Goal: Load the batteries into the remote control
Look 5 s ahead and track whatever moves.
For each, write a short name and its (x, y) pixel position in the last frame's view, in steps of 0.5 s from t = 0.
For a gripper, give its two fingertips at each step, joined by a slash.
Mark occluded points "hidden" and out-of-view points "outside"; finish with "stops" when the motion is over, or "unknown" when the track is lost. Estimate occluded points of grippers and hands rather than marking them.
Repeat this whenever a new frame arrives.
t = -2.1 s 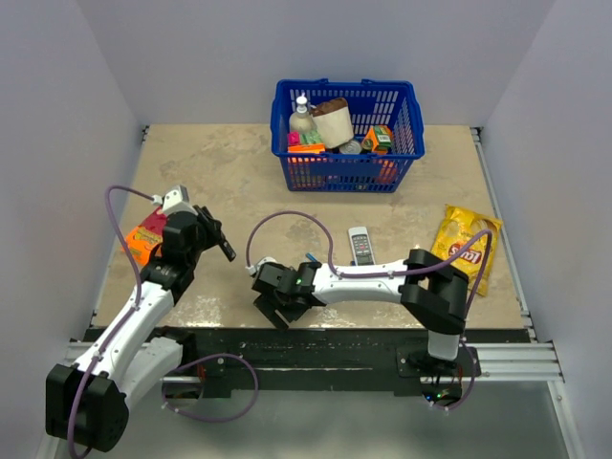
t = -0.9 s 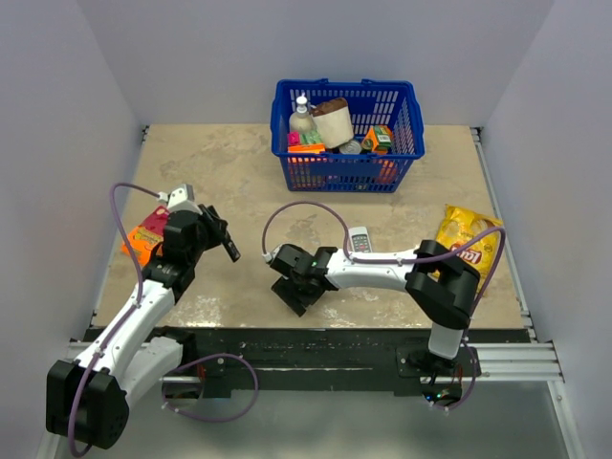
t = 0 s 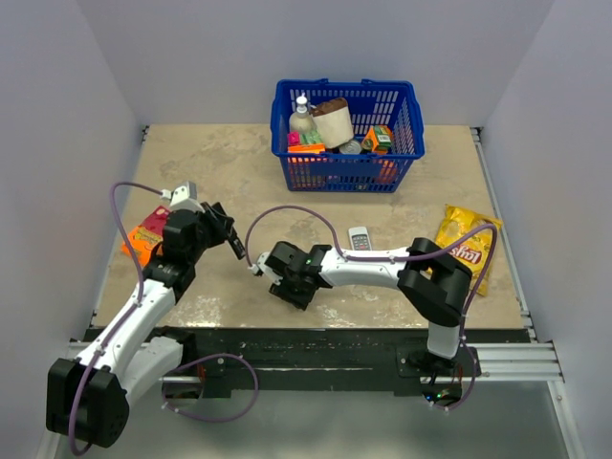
black remote control: (229, 230) (240, 241) (247, 247) (252, 243) (254, 241) (255, 241) stops
robot's left gripper: (227, 220)/(231, 219) (240, 230)/(244, 229) (248, 237)/(251, 236) (253, 230)/(256, 229) (256, 229)/(258, 228) (258, 229)/(259, 228) (257, 230)/(259, 229) (258, 230)/(260, 229) (258, 228)/(260, 227) stops
robot's right gripper: (298, 305)/(303, 294) (301, 303)/(306, 292) (296, 287)/(303, 277) (276, 268)/(284, 259) (274, 268)/(283, 259) (273, 268)/(282, 259) (274, 268)/(283, 259) (274, 269)/(283, 260) (274, 268)/(283, 259) (275, 266)/(284, 256) (276, 263)/(284, 254)

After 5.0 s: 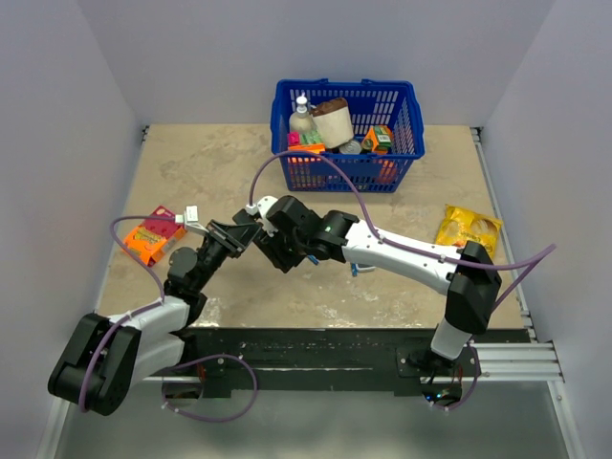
black remote control: (256, 236) (257, 236) (258, 236) (260, 237) (262, 239) (261, 235) (261, 233) (260, 230) (262, 229) (263, 229) (268, 226)
robot's left gripper: (260, 224)/(261, 223) (261, 224)/(262, 222) (264, 224)/(265, 223) (263, 225)/(264, 224) (262, 224)/(262, 223) (262, 220)/(262, 219) (262, 217)/(261, 217) (262, 215)/(261, 214) (263, 213)/(263, 212) (264, 213)/(263, 213) (268, 209)/(268, 208)
robot's right gripper: (276, 263)/(285, 254) (277, 263)/(286, 253) (273, 263)/(286, 250) (268, 263)/(287, 245) (272, 237)/(292, 222) (272, 247)/(286, 237) (274, 247)/(281, 243) (274, 244)/(276, 243) (273, 243)/(279, 239) (274, 238)/(289, 230) (297, 227)/(310, 198)

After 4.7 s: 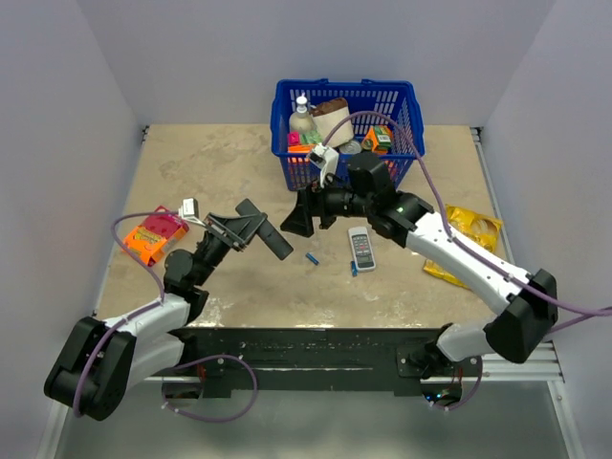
black remote control: (265, 229) (271, 223) (276, 218) (280, 215) (281, 215) (283, 215) (284, 215) (286, 214) (287, 211) stops
robot's left gripper: (265, 214)/(265, 213) (272, 208)/(272, 206) (280, 204)/(280, 203) (284, 200)/(284, 198) (287, 202)/(287, 200) (288, 201)/(288, 199) (290, 200)/(290, 198) (295, 199)/(294, 197) (295, 197)/(295, 196) stops
robot's right gripper: (281, 227)/(298, 212) (310, 250)/(313, 212) (302, 253)/(295, 223) (294, 258)/(286, 230) (292, 257)/(285, 231) (292, 256)/(284, 231) (289, 251)/(283, 228) (288, 250)/(282, 231) (286, 246)/(282, 230) (284, 243)/(279, 226) (283, 241)/(278, 225)

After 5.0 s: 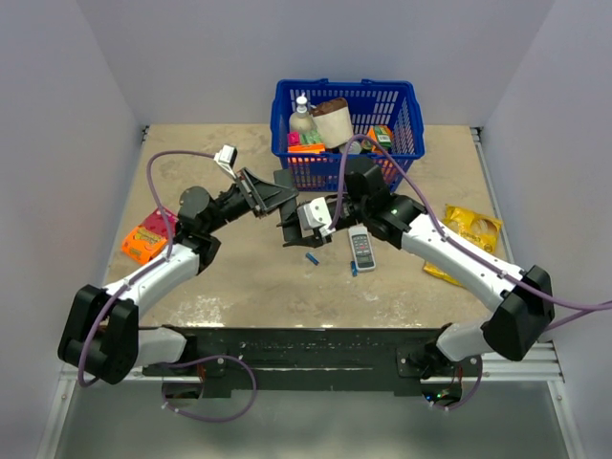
black remote control: (289, 207) (292, 211) (295, 205) (281, 207) (260, 230) (235, 247) (217, 240) stops
robot's left gripper: (299, 194)/(299, 193) (303, 201)/(303, 200) (303, 192)/(305, 192) (286, 194)/(289, 193) (261, 223)/(265, 222) (234, 239)/(238, 239) (211, 231)/(216, 233) (212, 233)/(224, 236) (222, 224)/(247, 227) (228, 188)/(257, 186) (160, 165)/(199, 158)
robot's right gripper: (284, 242)/(278, 225) (281, 238)/(275, 223) (294, 230)/(290, 207) (306, 223)/(316, 185) (311, 229)/(332, 203) (322, 233)/(346, 211) (332, 237)/(358, 216) (339, 235)/(367, 215) (350, 226)/(382, 210) (367, 215)/(403, 205) (411, 193)/(454, 193)

